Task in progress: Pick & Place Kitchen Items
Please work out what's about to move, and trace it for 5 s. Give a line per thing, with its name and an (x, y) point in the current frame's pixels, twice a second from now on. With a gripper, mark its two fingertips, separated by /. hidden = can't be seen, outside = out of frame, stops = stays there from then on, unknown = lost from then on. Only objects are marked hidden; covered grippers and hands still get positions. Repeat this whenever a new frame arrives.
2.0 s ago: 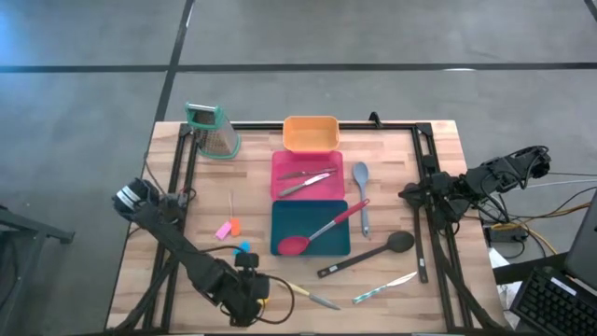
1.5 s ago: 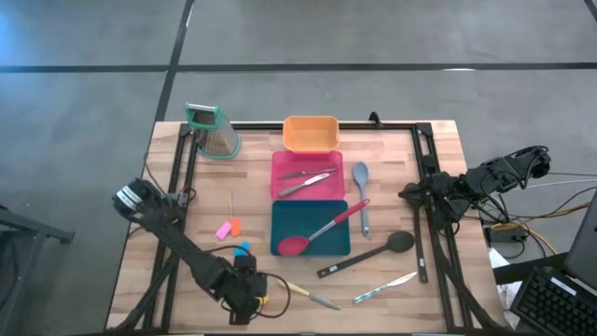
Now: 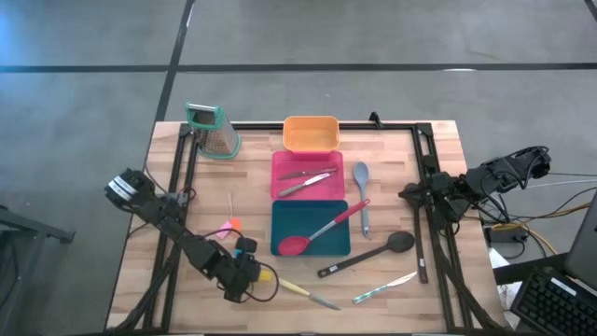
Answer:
yellow-handled mini whisk: (254, 277) (255, 277) (260, 279) hidden hidden hidden (261, 280) (274, 271) (289, 250) (318, 179) (312, 124)
robot's left gripper: (254, 266)/(251, 275) (254, 271)/(253, 274) (261, 280)/(261, 282) (266, 276)/(261, 287) (267, 267)/(260, 281) (265, 269)/(258, 282) (261, 274)/(257, 279) (268, 284)/(265, 289) (306, 244)/(303, 249) (328, 174)/(327, 180) (325, 119)/(325, 125)

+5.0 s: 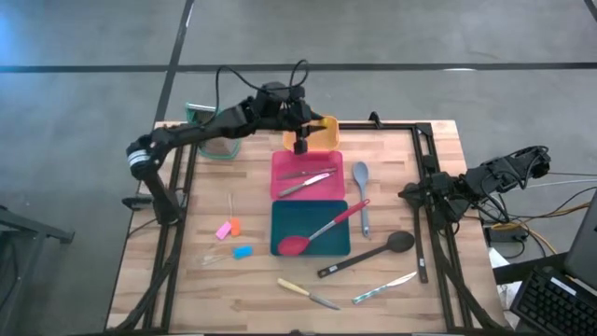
yellow-handled mini whisk: (312, 124) (313, 120) (314, 125) (314, 130) (313, 135) (312, 138) stops
robot's left gripper: (325, 119)/(325, 125) (321, 112)/(322, 117) (321, 116)/(323, 120) (320, 125)/(321, 129) (315, 133)/(316, 137) (315, 134)/(316, 138) (315, 131)/(318, 141) (317, 128)/(320, 139) (295, 145)/(297, 158) (243, 145)/(246, 158) (232, 150)/(235, 163)

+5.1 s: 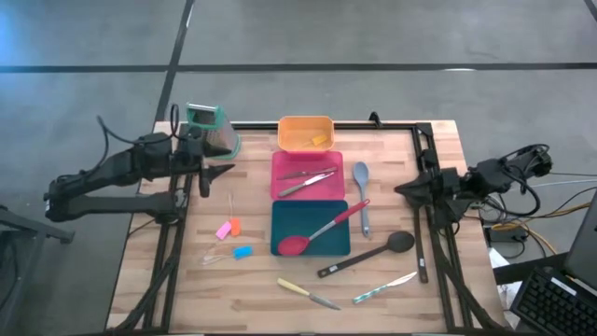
robot's left gripper: (232, 151)/(235, 164) (234, 156)/(237, 168) (236, 157)/(239, 169) (239, 158)/(241, 170) (240, 160)/(243, 172) stops
robot's right gripper: (393, 191)/(393, 190) (387, 171)/(387, 171) (392, 202)/(393, 201) (407, 217)/(408, 217) (399, 233)/(400, 232) (385, 254)/(386, 249) (387, 256)/(385, 245) (386, 254)/(385, 246) (384, 258)/(382, 245) (390, 252)/(388, 240) (389, 252)/(388, 249)

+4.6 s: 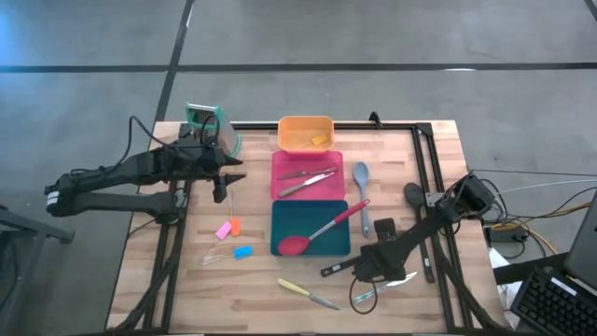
black serving spoon: (375, 253) (373, 254) (367, 265) (353, 270) (341, 272) (346, 258) (343, 214) (344, 208) (345, 203) stops
robot's left gripper: (242, 162)/(245, 174) (242, 162)/(245, 174) (242, 162)/(245, 174) (242, 162)/(245, 174) (243, 163)/(246, 175) (255, 161)/(258, 173) (285, 172)/(285, 187) (307, 182)/(306, 198) (331, 193)/(328, 209) (341, 193)/(338, 209) (347, 193)/(345, 208)
robot's right gripper: (389, 252)/(387, 241) (388, 253)/(388, 250) (384, 266)/(383, 263) (357, 270)/(356, 266) (336, 278)/(335, 274) (338, 258)/(338, 254) (333, 212)/(334, 208) (329, 209)/(330, 205) stops

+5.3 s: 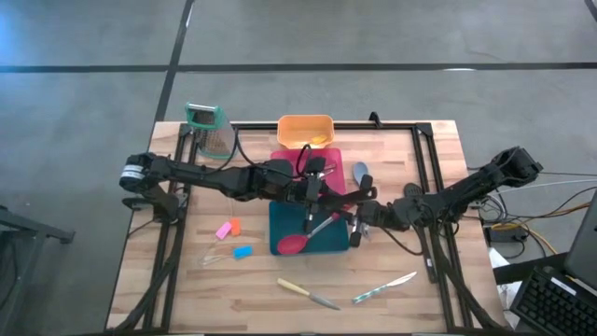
black serving spoon: (343, 201) (346, 189) (336, 176) (329, 191) (323, 198) (321, 203) (320, 211) (320, 220) stops
red serving spoon: (318, 227) (318, 227) (318, 227) (318, 227) (318, 227) (314, 224) (310, 219) (307, 216) (307, 217) (310, 218) (312, 218)
robot's left gripper: (346, 196)/(345, 202) (342, 187)/(342, 193) (324, 173)/(325, 178) (319, 193)/(321, 198) (315, 202)/(317, 206) (316, 210)/(318, 215) (317, 212)/(319, 216) (318, 208)/(322, 219) (315, 182)/(320, 193) (315, 166)/(320, 174) (328, 185)/(330, 194)
robot's right gripper: (328, 206)/(329, 203) (327, 214)/(330, 201) (348, 196)/(353, 186) (369, 183)/(372, 178) (367, 185)/(368, 183) stops

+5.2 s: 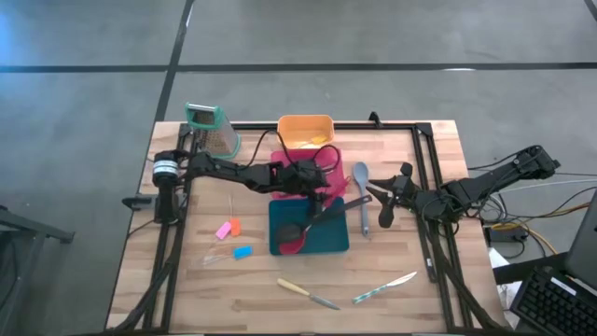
knife with teal patterned handle: (384, 287) (384, 287) (384, 287) (384, 287) hidden hidden hidden (383, 293) hidden (339, 256) (334, 211)
robot's left gripper: (329, 184)/(331, 193) (311, 167)/(314, 177) (287, 204)/(287, 217) (278, 211)/(279, 224) (277, 212)/(278, 224) (277, 212)/(278, 224) (277, 212)/(278, 224) (277, 212)/(278, 224) (277, 212)/(278, 224) (281, 213)/(282, 225) (292, 200)/(294, 213)
robot's right gripper: (366, 187)/(369, 182) (360, 196)/(362, 191) (351, 229)/(350, 226) (354, 260)/(353, 258) (370, 274)/(370, 272) (367, 293)/(365, 284) (371, 302)/(368, 290) (367, 294)/(367, 293) (354, 294)/(353, 293) (337, 260)/(337, 258) (336, 213)/(336, 211)

